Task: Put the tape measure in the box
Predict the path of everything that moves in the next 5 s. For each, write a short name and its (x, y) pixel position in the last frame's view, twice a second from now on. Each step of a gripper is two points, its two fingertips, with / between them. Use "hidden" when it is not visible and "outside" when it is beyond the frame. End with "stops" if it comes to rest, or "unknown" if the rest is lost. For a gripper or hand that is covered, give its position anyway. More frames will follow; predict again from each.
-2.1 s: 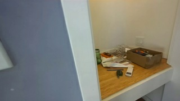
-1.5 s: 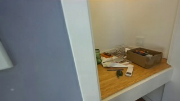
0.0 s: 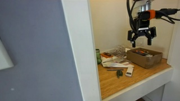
dark green tape measure: (120, 74) (120, 74) (120, 74) (120, 74) (120, 74) (120, 74) (120, 74) (120, 74) (120, 74) (119, 73) (120, 65)
gripper: (149, 45)/(135, 47) (147, 46)/(133, 48) (135, 56)/(123, 58) (129, 64)/(118, 65) (126, 67)/(116, 68) (126, 70)/(115, 71) (125, 71)/(115, 72) (124, 71)/(114, 72) (123, 72)/(114, 73) (122, 73)/(116, 74) (123, 65)/(117, 66)

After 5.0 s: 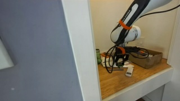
dark green tape measure: (120, 65) (132, 48) (137, 46) (141, 45) (146, 48) (150, 50) (152, 51) (154, 52) (153, 53) stops
gripper: (123, 65)/(117, 66) (135, 49)/(128, 49) (141, 47)/(134, 46) (144, 47)/(137, 46) (152, 50)/(145, 49) (154, 52)/(147, 51) (157, 52)/(150, 51) (158, 54)/(151, 53) (156, 53)/(149, 52) (155, 49)/(144, 47) (153, 45)/(142, 45)

